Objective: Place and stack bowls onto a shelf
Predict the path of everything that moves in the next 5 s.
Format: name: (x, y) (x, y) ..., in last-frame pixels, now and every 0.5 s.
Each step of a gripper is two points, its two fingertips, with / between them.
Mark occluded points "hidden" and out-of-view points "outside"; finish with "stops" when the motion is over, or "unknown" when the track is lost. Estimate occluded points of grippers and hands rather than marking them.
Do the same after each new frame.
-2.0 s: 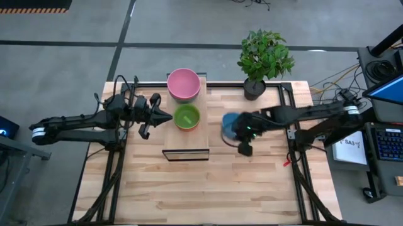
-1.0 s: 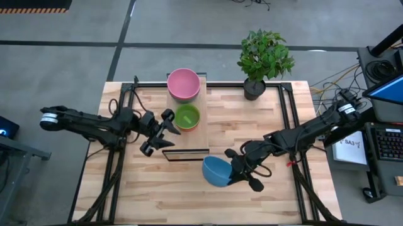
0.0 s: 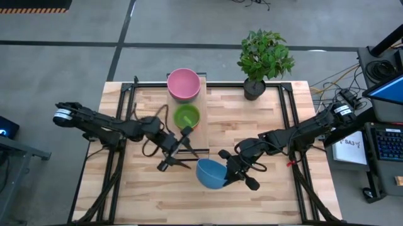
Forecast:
blue bowl: (212, 174) (209, 176) (208, 173) (201, 167) (184, 140) (169, 83) (181, 79) (185, 81) stops
robot's left gripper: (198, 157)/(191, 167) (201, 169)/(195, 176) (194, 177)/(194, 178) (189, 176)/(189, 176) (174, 155)/(174, 155) (172, 102)/(172, 102) (183, 93)/(183, 93) (184, 90)/(184, 90) (184, 87)/(184, 92) (189, 88)/(189, 90) (189, 91)/(189, 91)
robot's right gripper: (223, 186)/(223, 186) (222, 187)/(222, 187) (221, 184)/(219, 182) (221, 176)/(216, 168) (225, 168)/(221, 159) (223, 170)/(219, 162) stops

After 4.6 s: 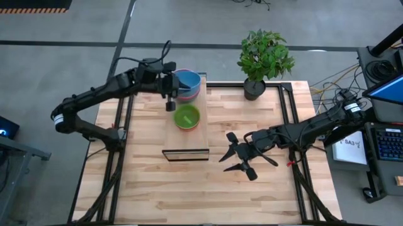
robot's left gripper: (189, 88)/(189, 89) (189, 91)/(189, 91) (190, 97)/(190, 97) (178, 125)/(178, 125) (162, 135)/(162, 135) (160, 133)/(160, 133) (158, 132)/(158, 132) (160, 132)/(160, 132) (161, 123)/(161, 123) stops
robot's right gripper: (223, 171)/(219, 163) (223, 171)/(219, 163) (223, 171)/(219, 163) (224, 158)/(222, 152) (238, 139)/(237, 135) (251, 135)/(250, 132) (258, 135)/(258, 132) (255, 135)/(255, 133) (255, 130)/(255, 129) stops

